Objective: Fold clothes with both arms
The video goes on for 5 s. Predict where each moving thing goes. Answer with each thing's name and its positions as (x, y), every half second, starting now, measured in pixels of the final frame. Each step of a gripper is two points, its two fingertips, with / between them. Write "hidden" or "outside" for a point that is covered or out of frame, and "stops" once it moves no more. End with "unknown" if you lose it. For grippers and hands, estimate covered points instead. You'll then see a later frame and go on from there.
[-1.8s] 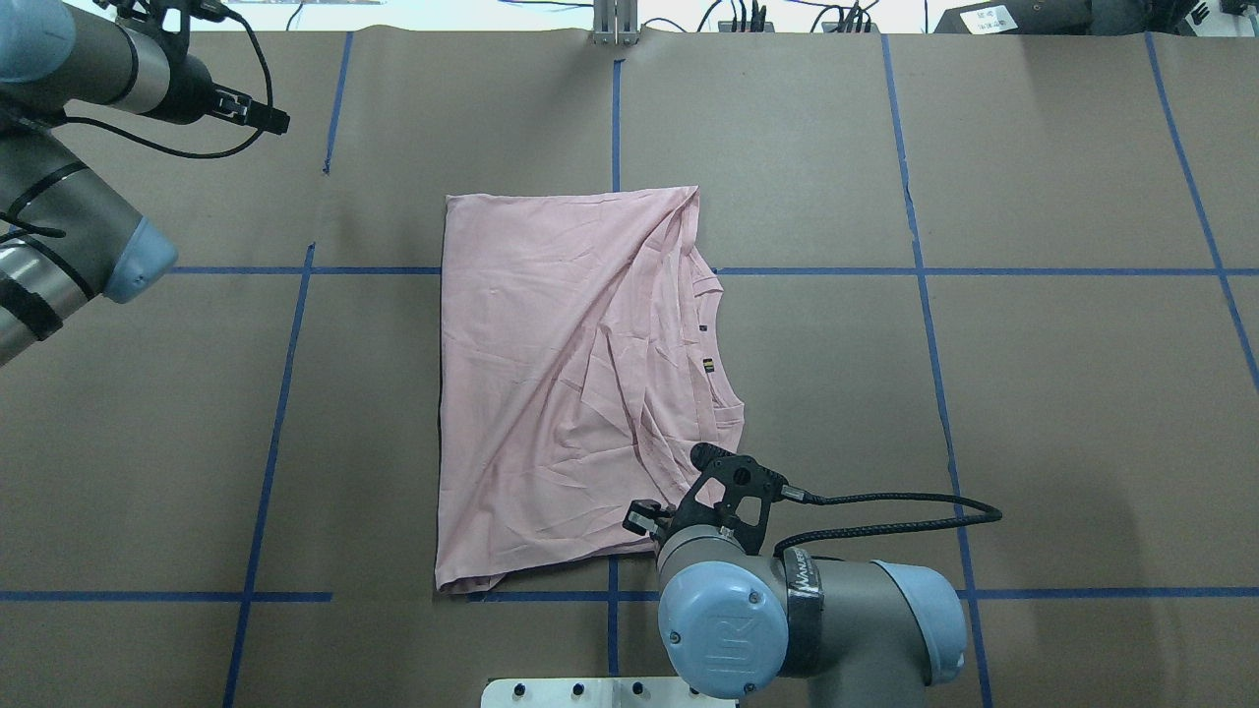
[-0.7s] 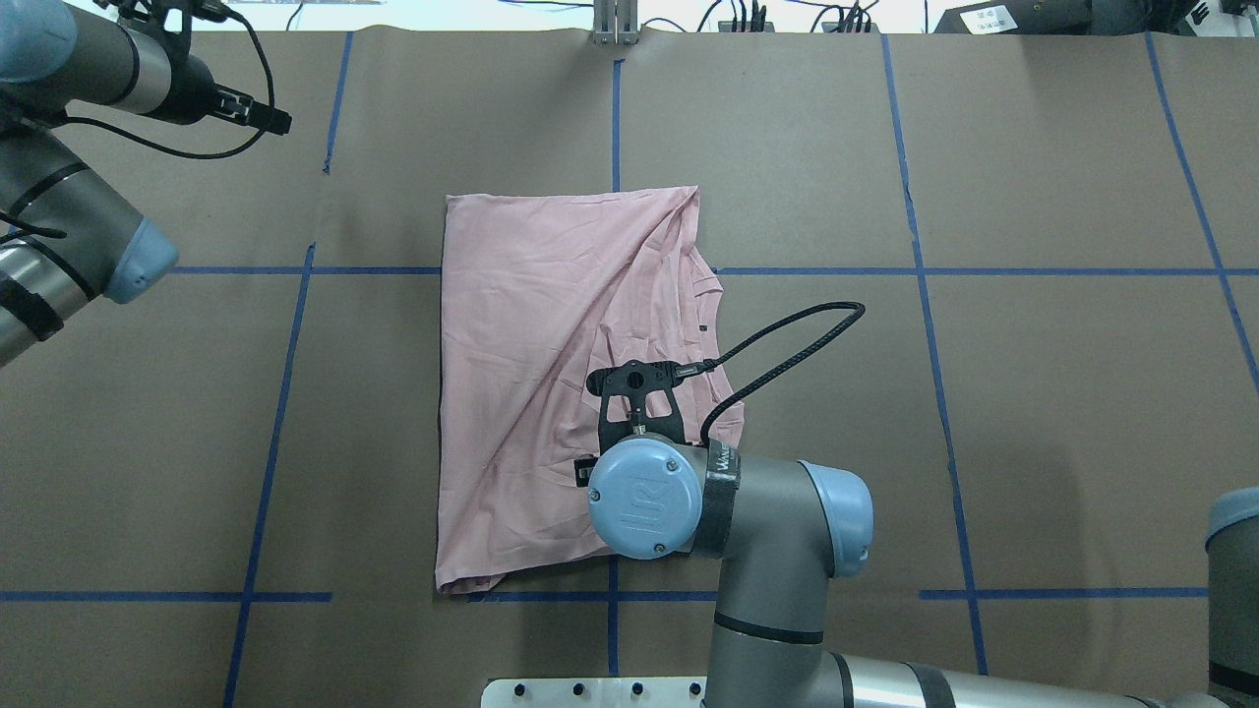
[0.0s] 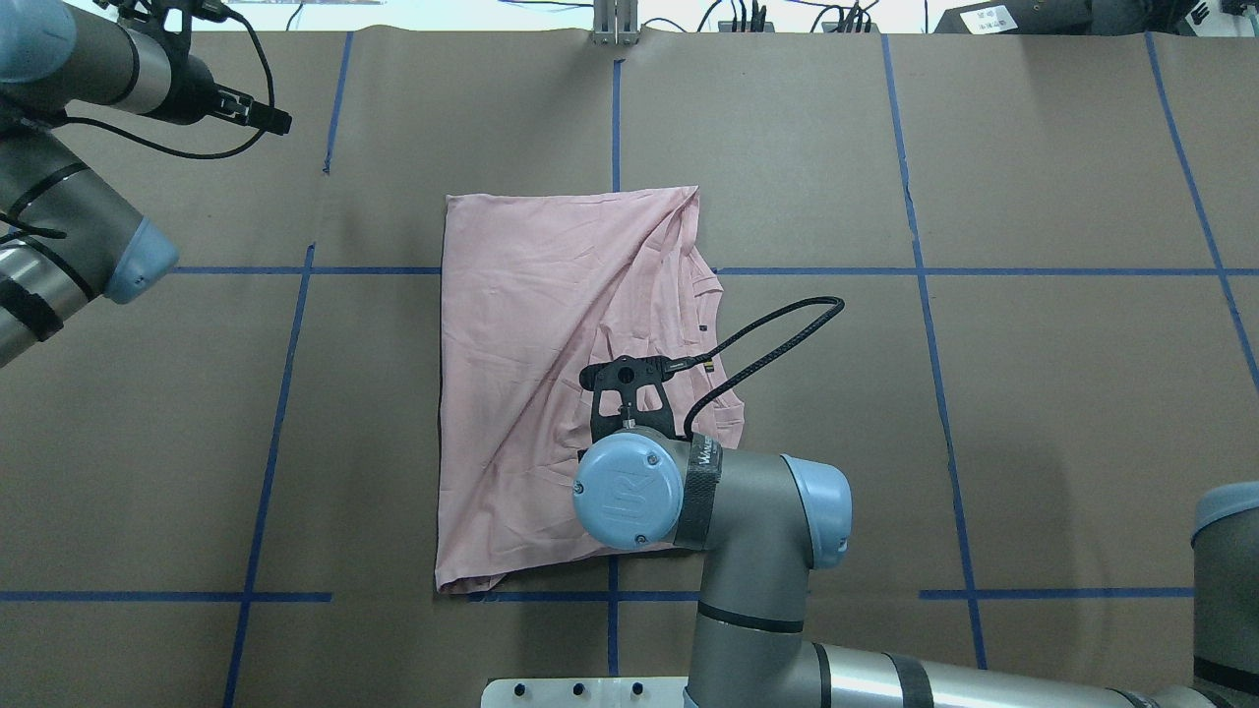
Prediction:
robot's left gripper: (230, 102)/(291, 126) (229, 103)/(291, 127) (229, 103)/(291, 127) (230, 103)/(291, 127) (230, 104)/(291, 127) (227, 107)/(288, 130) (224, 109)/(286, 132) (224, 109)/(286, 133) (226, 110)/(288, 133) (248, 162)/(308, 176) (323, 307)/(387, 307)
robot's right gripper: (634, 449)/(658, 446) (638, 445)/(642, 444) (638, 440)/(650, 439) (628, 438)/(652, 436) (632, 437)/(647, 436) (645, 412)/(645, 412) (700, 411)/(700, 411) (721, 414)/(721, 414) (715, 409)/(728, 408) (710, 423)/(785, 421) (710, 421)/(791, 429)

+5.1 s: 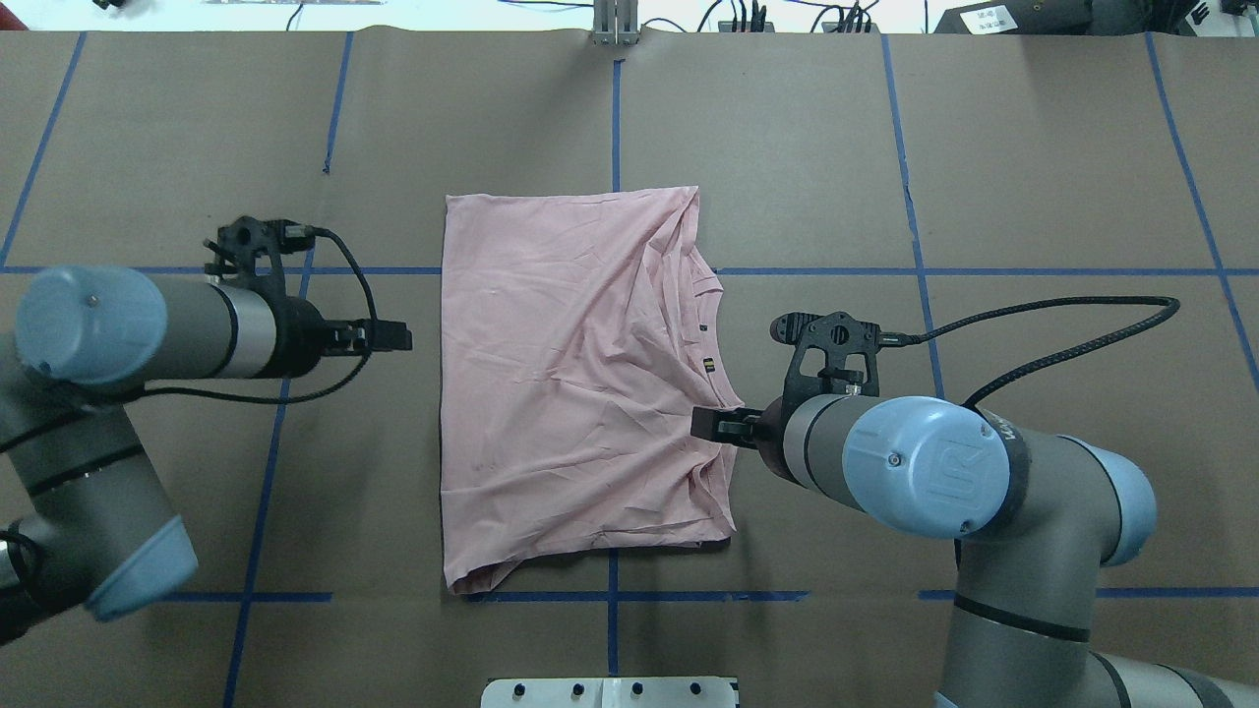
robot's left gripper: (344, 345)/(410, 341) (409, 476)/(471, 460) (427, 547)/(486, 532) (438, 561)/(484, 549) (446, 567)/(491, 556) (450, 572)/(492, 563) (463, 571)/(481, 567) stops
robot's right gripper: (710, 421)/(791, 430) (709, 419)/(789, 432) (709, 419)/(789, 433) (709, 419)/(789, 432) (709, 419)/(788, 433) (708, 419)/(788, 432) (708, 419)/(787, 432) (708, 423)/(783, 439) (691, 440)/(741, 460) (676, 462)/(723, 486) (666, 482)/(712, 506)

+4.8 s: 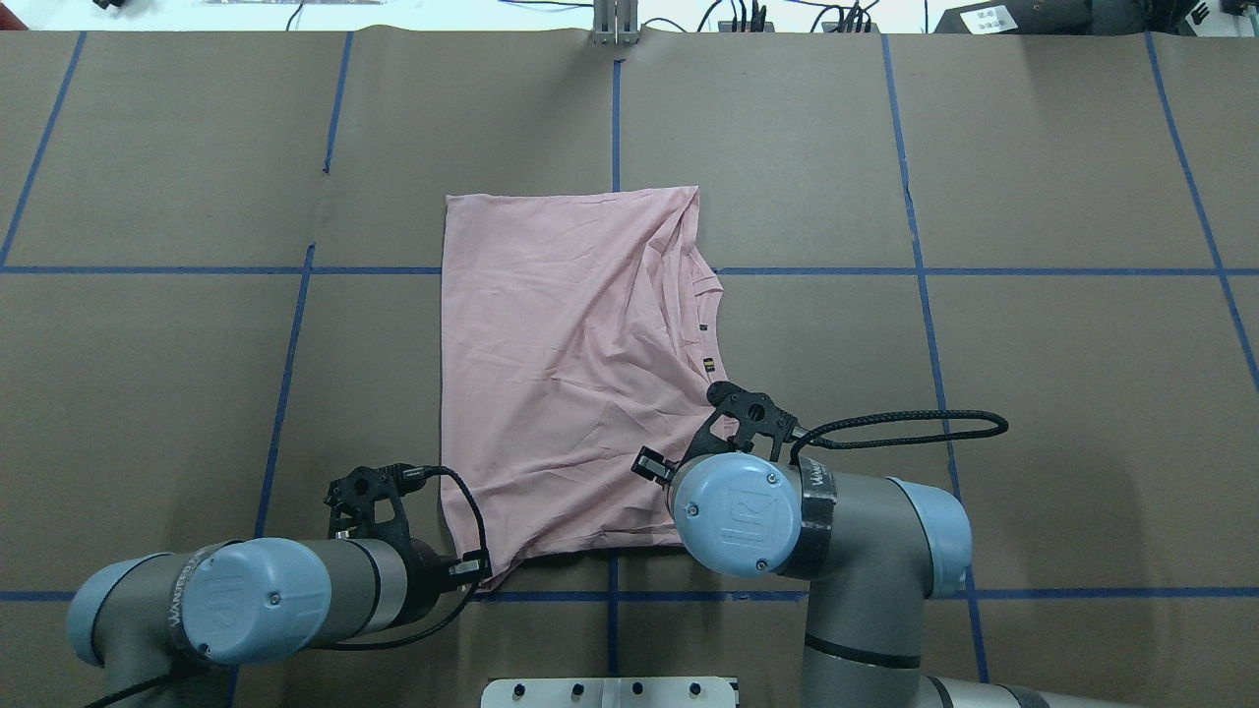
pink shirt: (578, 382) (578, 382) (578, 382) (578, 382) (578, 399) (577, 428) (577, 457) (580, 455) (584, 441) (582, 423) (576, 415)
robot's left gripper: (472, 568)/(473, 568) (472, 570)/(473, 569) (472, 569)/(473, 569) (472, 569)/(472, 569) (472, 569)/(473, 569) (475, 570)/(476, 570) (441, 613)/(442, 613) (433, 609)/(434, 608) (440, 508)/(441, 508) (423, 385)/(425, 385) (334, 243)/(387, 254)
robot's right gripper: (667, 474)/(713, 498) (667, 494)/(714, 519) (670, 499)/(716, 524) (668, 500)/(709, 524) (679, 507)/(684, 509) (677, 504)/(681, 505) (708, 510)/(712, 512) (725, 518)/(729, 520) (689, 433)/(693, 435) (652, 326)/(659, 329) (620, 217)/(672, 235)

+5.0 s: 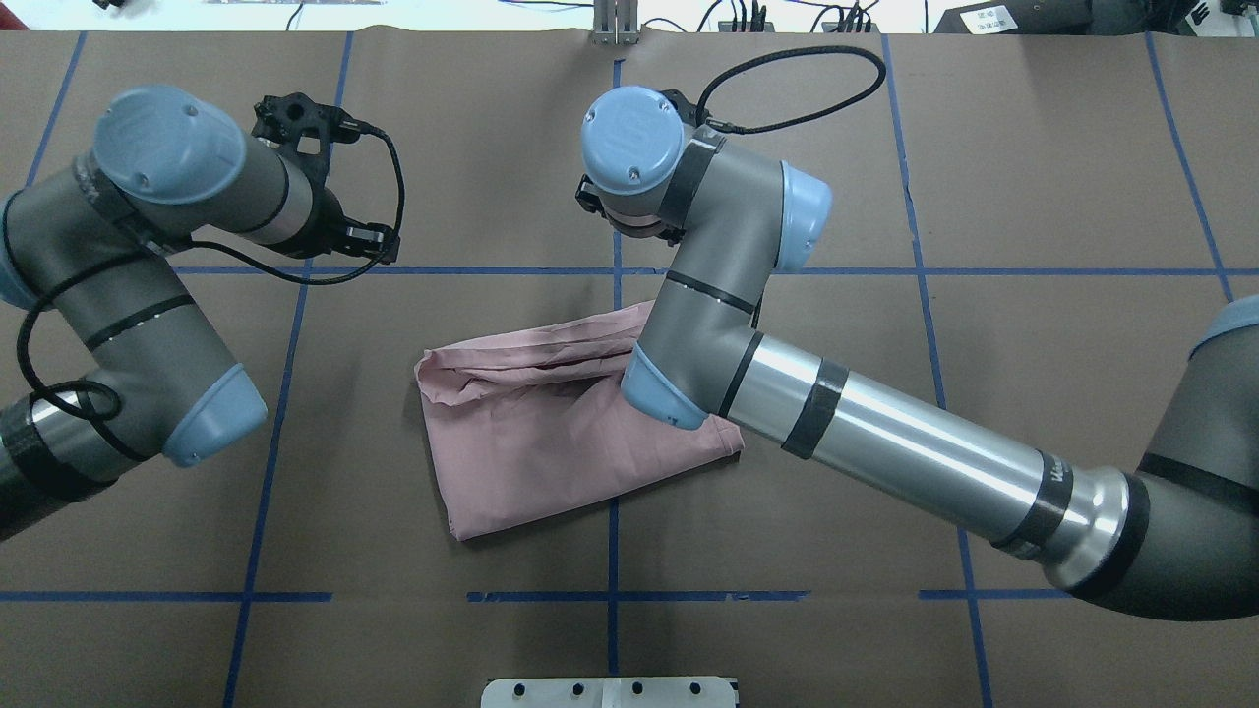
robot's left gripper: (338, 246)/(389, 256) (296, 214)/(369, 234) (97, 173)/(168, 214) outside outside outside outside outside outside outside outside
robot's right gripper: (619, 220)/(670, 238) (667, 186)/(741, 198) (921, 172)/(1010, 159) outside outside outside outside stops

